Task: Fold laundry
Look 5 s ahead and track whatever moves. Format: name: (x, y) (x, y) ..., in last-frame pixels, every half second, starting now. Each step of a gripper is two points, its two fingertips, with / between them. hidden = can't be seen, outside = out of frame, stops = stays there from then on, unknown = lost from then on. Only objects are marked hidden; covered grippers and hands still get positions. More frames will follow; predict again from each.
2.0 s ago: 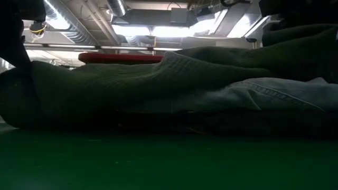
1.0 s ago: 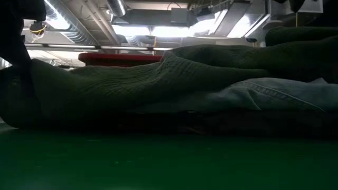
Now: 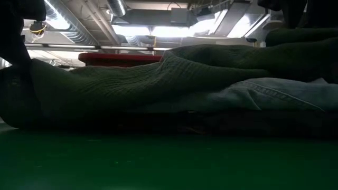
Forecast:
green button-up shirt: (164, 82) (164, 82) (164, 81) (164, 81) (166, 78) (172, 74) (172, 74) (172, 74) (173, 74) (168, 71) (156, 62)
left gripper: (32, 67)/(27, 69) (32, 67)/(27, 69) (32, 67)/(28, 69) (34, 66)/(30, 68) (42, 41)/(37, 42) (24, 12)/(1, 11) (37, 60)/(23, 59) (49, 99)/(38, 102) (52, 121)/(38, 129) (40, 102)/(28, 107) (28, 35)/(20, 38)
right gripper: (292, 33)/(316, 35) (292, 31)/(308, 33) (291, 28)/(299, 29) (285, 26)/(292, 27) outside outside outside outside outside outside outside

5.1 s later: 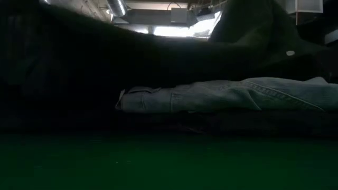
green button-up shirt: (153, 61) (152, 55) (162, 62) (187, 65) (195, 66) (196, 66) (196, 66) (196, 66) (196, 66) (195, 65) (174, 59)
left gripper: (25, 21)/(19, 24) (38, 8)/(33, 11) (63, 23)/(58, 25) (68, 56)/(63, 58) (75, 50)/(53, 51) (83, 48)/(50, 48) (91, 95)/(81, 99) (103, 110)/(90, 115) (104, 117)/(97, 120) (96, 80)/(91, 82) outside

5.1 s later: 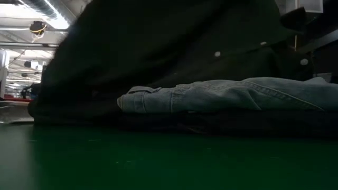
green button-up shirt: (169, 57) (173, 53) (172, 53) (169, 55) (166, 57) (168, 56) (169, 61) (169, 73) (169, 82) (169, 84) (175, 98)

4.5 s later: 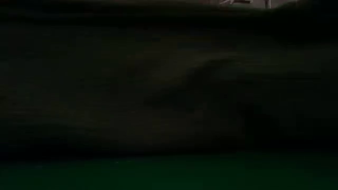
green button-up shirt: (169, 84) (175, 98) (183, 107) (187, 111) (186, 113) (185, 116) (185, 116) (187, 117) (187, 117) (187, 118) (180, 115)
left gripper: outside outside outside outside outside (63, 87)/(56, 92) (55, 105)/(44, 110) (55, 121)/(36, 127) (54, 122)/(39, 126) (52, 122)/(43, 126) (35, 100)/(28, 103)

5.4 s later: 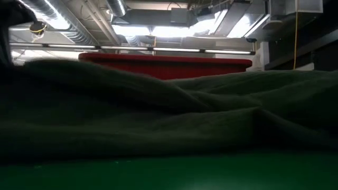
green button-up shirt: (172, 112) (166, 99) (172, 105) (178, 111) (182, 112) stops
right gripper: outside outside outside (323, 89)/(331, 90) (325, 83)/(334, 85) (293, 63)/(300, 65) (251, 53)/(255, 53) (224, 70)/(233, 71) (219, 81)/(229, 83) (220, 85)/(226, 87) (220, 80)/(224, 81)

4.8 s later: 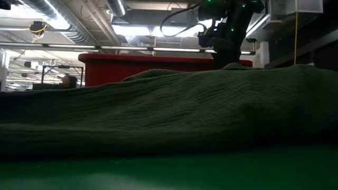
green button-up shirt: (182, 112) (182, 112) (183, 111) (183, 111) (183, 111) (183, 111) (183, 111) (182, 109) (178, 106) (170, 98) (169, 91)
left gripper: outside outside (20, 94)/(15, 96) (59, 88)/(53, 90) (70, 106)/(55, 107) (73, 117)/(61, 118) (70, 118)/(64, 119) (73, 93)/(68, 94) (67, 69)/(62, 70) (37, 45)/(32, 46) outside
right gripper: (221, 85)/(225, 87) (218, 72)/(222, 73) (218, 56)/(223, 57) (218, 56)/(223, 57) (219, 56)/(223, 56) (219, 56)/(223, 56) (219, 56)/(223, 56) (220, 51)/(225, 51) (226, 44)/(231, 45) (244, 33)/(249, 33) (286, 11)/(292, 12)

